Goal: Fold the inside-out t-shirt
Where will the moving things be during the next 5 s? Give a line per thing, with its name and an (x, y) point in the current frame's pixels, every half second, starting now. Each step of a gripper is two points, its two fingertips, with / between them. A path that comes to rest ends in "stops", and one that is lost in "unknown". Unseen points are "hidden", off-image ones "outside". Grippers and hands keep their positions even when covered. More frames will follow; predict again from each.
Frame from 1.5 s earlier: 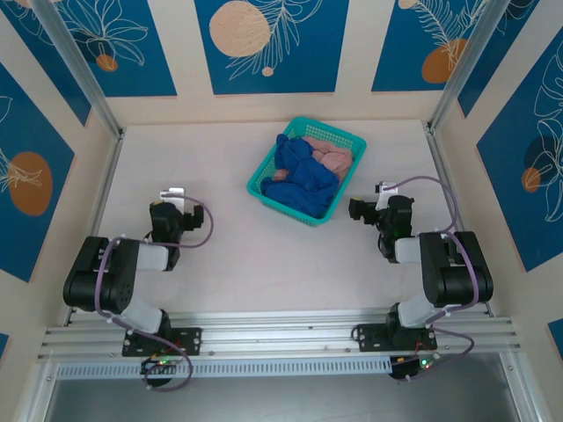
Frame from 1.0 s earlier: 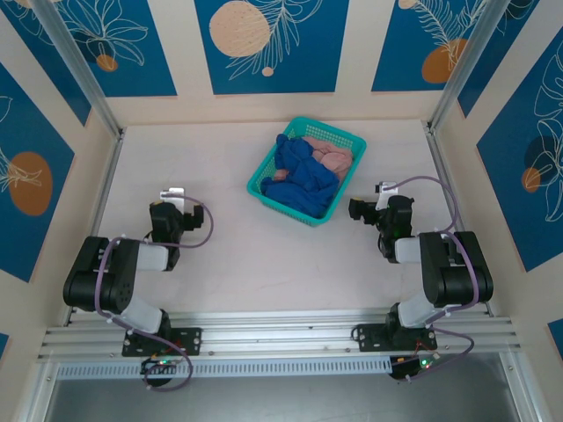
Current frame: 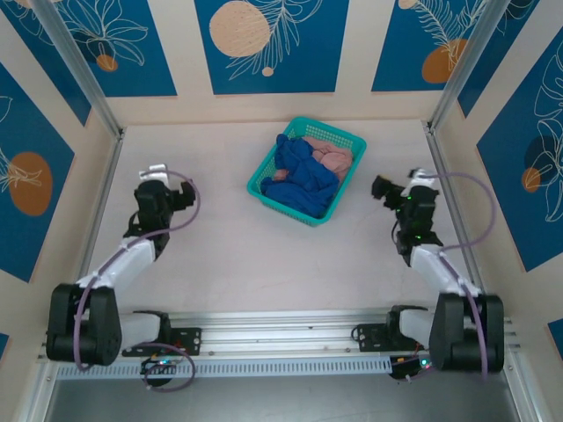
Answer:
blue t-shirt: (301, 178) (302, 165) (302, 151) (298, 143) (223, 211) (221, 224) stops
teal plastic basket: (306, 171) (306, 171) (306, 171) (306, 171) (306, 171) (306, 171) (344, 165) (381, 159) (414, 152) (428, 147) (428, 147)
pink garment: (316, 170) (315, 172) (314, 174) (312, 176) (312, 176) (312, 176) (344, 168) (376, 160) (405, 153) (419, 149) (419, 149)
robot's left gripper: (152, 188)/(184, 182) (209, 194)/(237, 195) (199, 202)/(229, 202) (155, 206)/(188, 198) (103, 227)/(133, 205) (164, 221)/(190, 209) (169, 221)/(196, 210) (167, 222)/(194, 213) (168, 225)/(196, 216) (171, 231)/(198, 222) (178, 233)/(204, 224)
robot's right gripper: (382, 177)/(411, 187) (299, 168)/(326, 161) (301, 156)/(302, 155) (287, 101)/(288, 100) (214, 154)/(215, 153) (244, 182)/(268, 172) (252, 157)/(279, 156) (306, 164)/(316, 163) (372, 158)/(376, 157) (389, 150)/(396, 148) (360, 147)/(381, 141)

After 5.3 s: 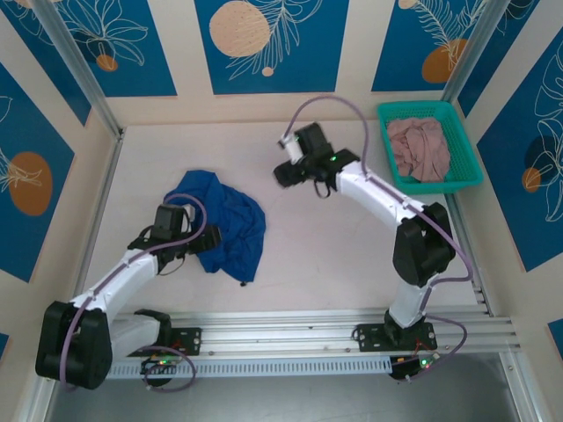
blue t-shirt: (221, 224) (221, 224) (220, 224) (238, 205) (257, 186) (266, 201) (273, 209) (274, 211) (278, 213) stops
robot's left gripper: (192, 242)/(216, 236) (196, 242)/(221, 241) (215, 251)/(216, 251) (215, 172)/(215, 172) (221, 114)/(221, 114) (240, 137)/(252, 136) (266, 205)/(288, 213) (266, 212)/(288, 225) (186, 215)/(217, 213) (182, 220)/(212, 216) (183, 226)/(213, 222)
robot's right gripper: (282, 173)/(301, 162) (253, 247)/(268, 241) (246, 271)/(250, 269) (295, 159)/(296, 159) (338, 109)/(339, 109) (328, 119)/(329, 119) (313, 133)/(313, 133) (341, 124)/(350, 126) (272, 246)/(293, 236) (266, 274)/(276, 270) (299, 255)/(307, 253)

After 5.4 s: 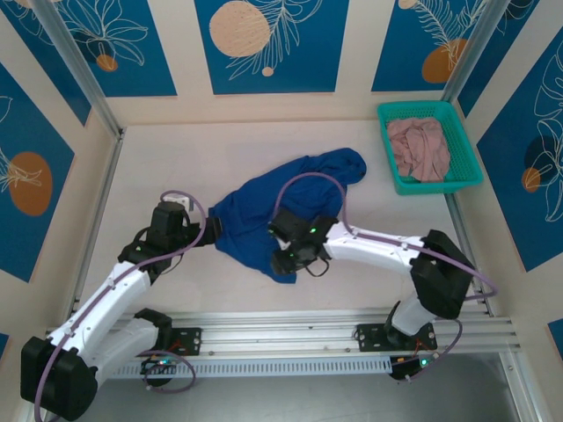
blue t-shirt: (283, 210) (284, 207) (286, 202) (291, 192) (299, 188) (308, 188) (311, 191) (311, 192) (312, 193) (299, 185) (281, 177)
robot's left gripper: (184, 226)/(214, 223) (182, 227)/(212, 224) (185, 227)/(214, 223) (204, 231)/(229, 230) (219, 243)/(241, 243) (222, 227)/(240, 228) (238, 233)/(254, 234) (248, 239)/(260, 240) (262, 247)/(265, 248) (240, 219)/(240, 219) (158, 120)/(158, 120)
robot's right gripper: (280, 267)/(290, 262) (260, 274)/(269, 269) (265, 228)/(265, 228) (275, 164)/(275, 164) (309, 139)/(309, 139) (334, 136)/(335, 136) (341, 136)/(342, 137) (342, 137)/(342, 137) (344, 137)/(345, 138) (355, 137)/(356, 137) (389, 101)/(389, 101)

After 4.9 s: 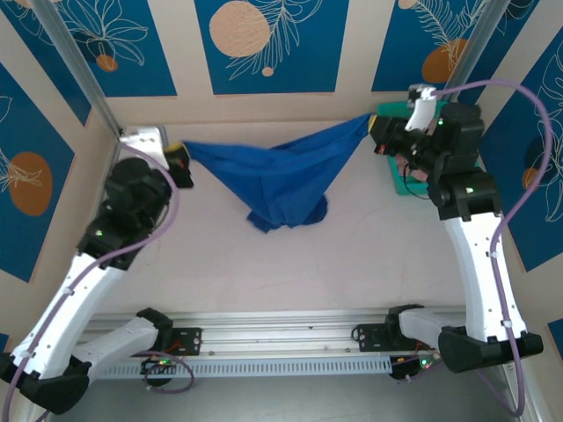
blue t-shirt: (281, 174) (281, 188) (275, 134) (268, 97) (269, 190) (267, 193) stops
robot's left gripper: (180, 146)/(180, 146) (128, 98)/(129, 98) (143, 34)/(144, 34) (128, 99)/(128, 99) (200, 255)/(217, 250) (264, 249)/(279, 263) (288, 249)/(299, 266) (303, 258)/(304, 260) (299, 242)/(299, 242) (294, 234)/(294, 234) (291, 233)/(291, 233)
robot's right gripper: (374, 119)/(374, 119) (419, 97)/(420, 97) (387, 26)/(388, 26) (405, 62)/(406, 62) (363, 222)/(376, 226) (327, 221)/(339, 224) (330, 226)/(343, 229) (337, 226)/(349, 230) (330, 229)/(345, 230) (307, 244)/(326, 237) (311, 235)/(312, 235)

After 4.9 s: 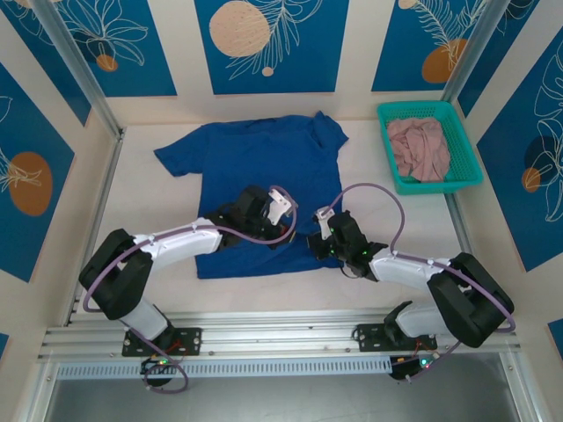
blue t-shirt: (264, 193) (264, 193) (264, 193) (265, 189) (265, 188) (265, 190) (266, 193) (268, 200) (269, 203) (270, 206) (272, 194)
robot's left gripper: (293, 233)/(293, 233) (276, 243)/(284, 250) (276, 233)/(288, 243) (285, 220)/(285, 220) (276, 215)/(276, 215) (275, 209)/(276, 209) (281, 208)/(281, 208) (297, 192)/(297, 192) (295, 183)/(295, 183) (296, 185)/(296, 185) (307, 194)/(307, 194)
robot's right gripper: (310, 237)/(312, 236) (312, 224)/(312, 224) (316, 224)/(316, 224) (305, 242)/(325, 233) (278, 255)/(282, 251) (273, 235)/(275, 234) (277, 219)/(279, 218) (268, 210)/(275, 206) (258, 222)/(268, 214) (260, 217)/(271, 208) (261, 201)/(277, 193)

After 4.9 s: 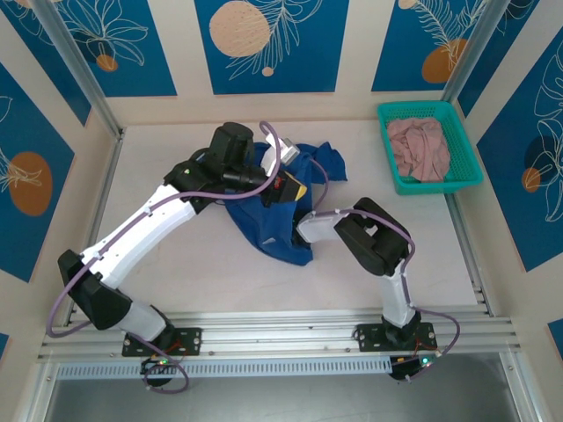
blue t-shirt: (273, 195) (269, 190) (259, 188) (265, 188) (274, 186) (268, 190) (256, 198) (275, 186) (284, 173) (289, 171) (289, 180)
robot's left gripper: (305, 191)/(305, 191) (310, 190)/(311, 190) (310, 180)/(311, 181) (241, 149)/(241, 149) (212, 144)/(212, 144) (196, 130)/(197, 130) (205, 151)/(205, 151) (231, 168)/(231, 168) (222, 191)/(222, 190) (205, 210)/(224, 205) (242, 193)/(265, 198)
robot's right gripper: (261, 203)/(276, 195) (262, 197)/(281, 189) (262, 197)/(279, 189) (277, 203)/(277, 202) (267, 202)/(267, 202) (262, 210)/(262, 210) (263, 202)/(263, 202) (260, 152)/(260, 151) (271, 119)/(271, 119) (278, 118)/(279, 118) (270, 128)/(270, 128)

